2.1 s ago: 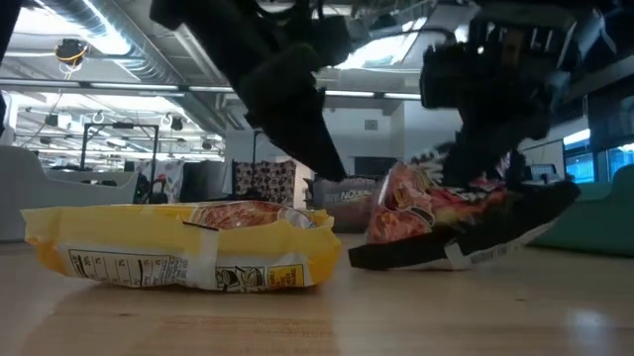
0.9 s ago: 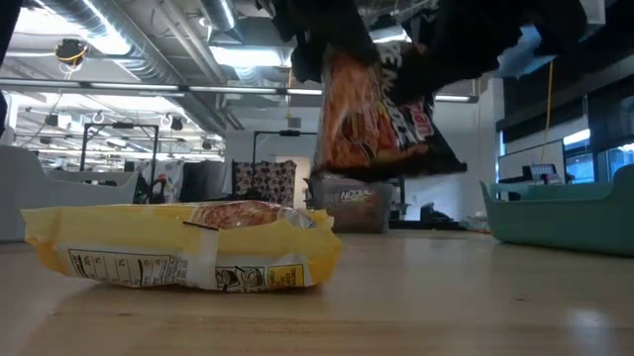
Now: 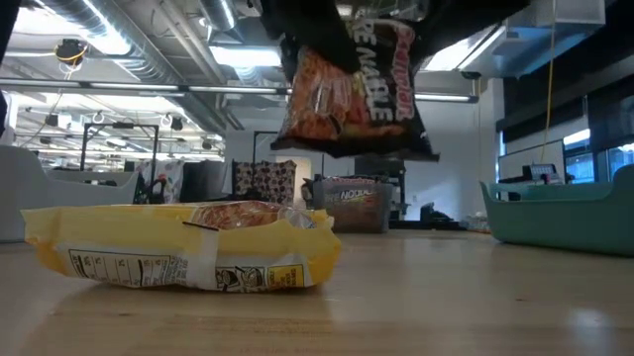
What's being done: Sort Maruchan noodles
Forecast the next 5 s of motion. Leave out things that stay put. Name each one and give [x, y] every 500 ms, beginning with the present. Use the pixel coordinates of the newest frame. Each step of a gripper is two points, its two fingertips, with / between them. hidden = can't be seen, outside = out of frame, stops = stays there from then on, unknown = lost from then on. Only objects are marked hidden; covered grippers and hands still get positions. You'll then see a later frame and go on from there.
black Fire Noodle packet: [357, 87] [351, 119] [390, 99] [382, 105] [373, 111] [365, 117] [359, 105] [353, 93] [355, 121] [360, 156] [357, 177]
robot's left gripper: [350, 89]/[352, 69] [340, 119]/[340, 109] [369, 97]/[375, 84] [372, 93]/[379, 79] [370, 94]/[379, 78] [312, 65]/[315, 46] [290, 108]/[290, 98] [272, 138]/[269, 134] [285, 141]/[285, 140] stops
robot's right gripper: [416, 55]/[402, 64] [461, 95]/[432, 114] [414, 59]/[401, 92] [382, 72]/[373, 104] [383, 84]/[377, 99] [366, 84]/[366, 86] [368, 104]/[367, 104] [350, 71]/[350, 71] [350, 94]/[350, 94] [359, 136]/[359, 136] [354, 163]/[352, 164]

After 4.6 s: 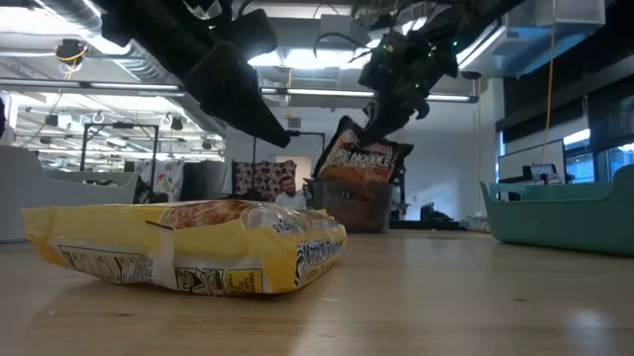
black Fire Noodle packet: [361, 163] [356, 180] [355, 185] [354, 190] [353, 197] stops
robot's left gripper: [287, 143]/[288, 142] [287, 143]/[288, 142] [288, 141]/[290, 140] [296, 134]/[298, 133] [299, 132]/[302, 129] [298, 133]/[305, 126] [292, 139]/[295, 126] [258, 170]/[273, 160] [228, 192]/[249, 187] [232, 210]/[255, 201] [242, 210]/[263, 193]
robot's right gripper: [358, 144]/[358, 144] [351, 164]/[348, 165] [348, 163]/[345, 162] [337, 147]/[337, 148] [332, 181]/[332, 181] [361, 131]/[360, 136] [370, 130]/[359, 142] [349, 134]/[347, 144] [326, 155]/[329, 160] [316, 198]/[324, 197] [333, 219]/[341, 210]

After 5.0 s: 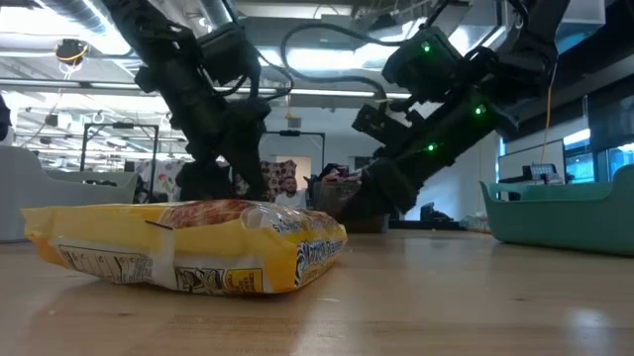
yellow Maruchan chicken ramen packet: hidden [295, 224] [295, 224] [297, 225] [298, 225] [304, 225] [307, 225] [310, 224] [311, 224] [313, 224] [315, 221]
robot's left gripper: [242, 210]/[263, 193] [272, 173]/[290, 147] [260, 212]/[278, 200] [267, 222]/[282, 200] [269, 219]/[286, 192] [275, 208]/[291, 183] [268, 209]/[286, 193] [272, 217]/[288, 197] [269, 231]/[287, 212] [278, 233]/[295, 202] [284, 228]/[293, 210]
robot's right gripper: [333, 219]/[341, 210] [327, 164]/[332, 168] [314, 205]/[321, 202] [316, 223]/[323, 217] [318, 225]/[324, 218] [322, 230]/[327, 219] [309, 177]/[321, 177] [314, 224]/[324, 216] [314, 225]/[324, 217] [315, 226]/[324, 217] [312, 220]/[322, 213]

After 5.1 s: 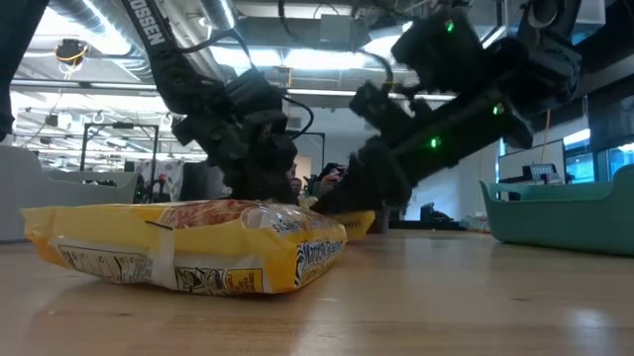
yellow Maruchan chicken ramen packet: [315, 220] [315, 199] [315, 178] [330, 207] [333, 222] [334, 223] [337, 224] [337, 224] [334, 224] [331, 224] [328, 224]
robot's left gripper: [288, 225]/[295, 208] [295, 215]/[299, 200] [302, 168]/[302, 156] [267, 114]/[266, 105] [278, 148]/[284, 141] [290, 179]/[302, 173] [289, 179]/[302, 173] [291, 209]/[309, 196] [298, 223]/[313, 203] [302, 189]/[312, 169] [272, 211]/[285, 216]
robot's right gripper: [308, 210]/[318, 204] [331, 136]/[339, 133] [361, 109]/[360, 105] [358, 84]/[360, 81] [358, 150]/[365, 150] [328, 190]/[341, 189] [343, 225]/[348, 215] [344, 226]/[349, 215] [346, 223]/[349, 212] [358, 149]/[366, 153] [360, 218]/[369, 218]

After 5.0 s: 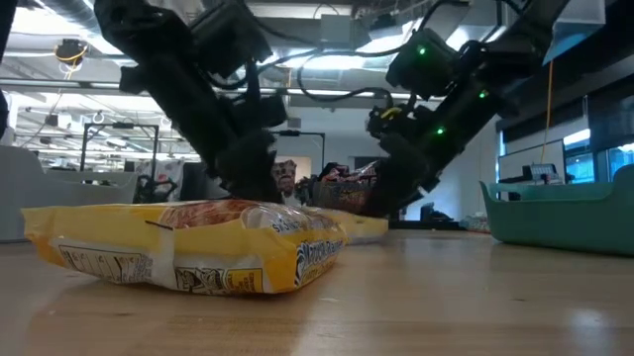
yellow Maruchan chicken ramen packet: [328, 224] [326, 223] [328, 223] [327, 225] [328, 225] [329, 224] [329, 223] [328, 222] [327, 217] [324, 208] [326, 197]
robot's left gripper: [272, 211]/[285, 216] [272, 177]/[285, 173] [273, 218]/[283, 224] [264, 230]/[273, 236] [292, 210]/[304, 213] [286, 220]/[298, 228] [286, 220]/[297, 228] [292, 217]/[304, 223] [293, 212]/[305, 218] [291, 166]/[296, 165] [287, 115]/[289, 99]
robot's right gripper: [360, 218]/[369, 218] [358, 157]/[364, 175] [353, 189]/[364, 213] [359, 187]/[371, 218] [360, 188]/[372, 218] [369, 202]/[383, 227] [341, 211]/[355, 240] [332, 202]/[345, 233] [329, 206]/[336, 221] [327, 202]/[332, 214] [338, 191]/[340, 201]

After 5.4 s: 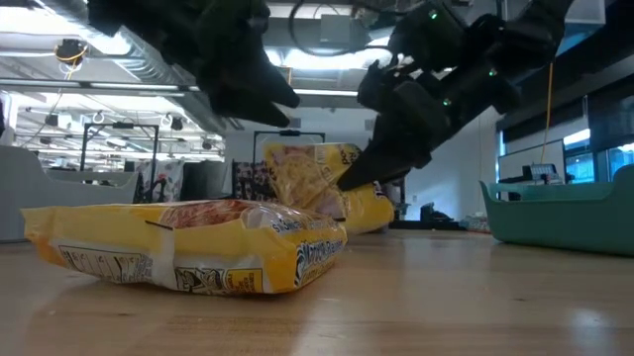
yellow Maruchan chicken ramen packet: [328, 189] [309, 169] [305, 168] [319, 143] [331, 119] [337, 107] [333, 117] stops
robot's left gripper: [288, 123]/[297, 105] [296, 163]/[306, 139] [299, 156]/[303, 146] [300, 146]/[302, 138] [323, 98]/[326, 89] [326, 91]/[329, 82] [322, 99]/[325, 90] [322, 99]/[325, 91] [321, 104]/[324, 97] [320, 106]/[323, 99] [301, 102]/[304, 91]
robot's right gripper: [338, 187]/[338, 192] [318, 159]/[319, 162] [312, 149]/[313, 153] [380, 134]/[375, 144] [381, 111]/[375, 133] [353, 102]/[356, 119] [398, 41]/[392, 70] [355, 75]/[355, 98] [336, 101]/[336, 125] [323, 113]/[324, 124] [357, 103]/[356, 109]

